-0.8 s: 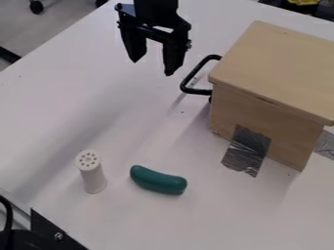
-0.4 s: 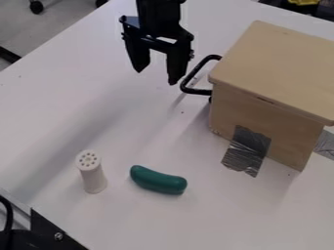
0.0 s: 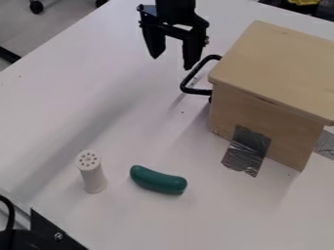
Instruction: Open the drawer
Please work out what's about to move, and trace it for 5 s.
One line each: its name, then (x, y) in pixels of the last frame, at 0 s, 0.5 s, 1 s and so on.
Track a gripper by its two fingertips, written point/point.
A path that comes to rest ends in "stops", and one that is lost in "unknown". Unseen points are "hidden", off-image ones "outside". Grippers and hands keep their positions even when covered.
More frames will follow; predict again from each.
wooden drawer with red front and black handle: (268, 95) (268, 95) (268, 95) (268, 95) (268, 95) (260, 92) (250, 87) (239, 83) (231, 79) (227, 77) (226, 77)
black robot gripper: (155, 58)/(187, 70) (165, 64)/(196, 76) (176, 69)/(205, 82) (179, 72)/(207, 84) (178, 71)/(196, 78) (182, 73)/(188, 74) (172, 67)/(178, 69) (163, 61)/(168, 63) (154, 56)/(160, 58) (151, 55)/(156, 57) (149, 55)/(155, 56)

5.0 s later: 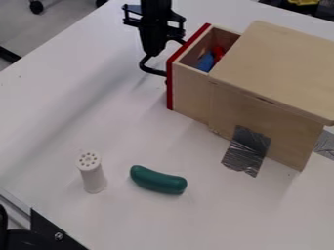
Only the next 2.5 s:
wooden drawer with red front and black handle: (226, 77) (225, 76) (210, 70) (203, 67) stops
black robot gripper: (149, 55)/(155, 56) (148, 57)/(154, 58) (131, 52)/(137, 53) (122, 46)/(130, 48) (114, 41)/(137, 46) (99, 33)/(130, 41)

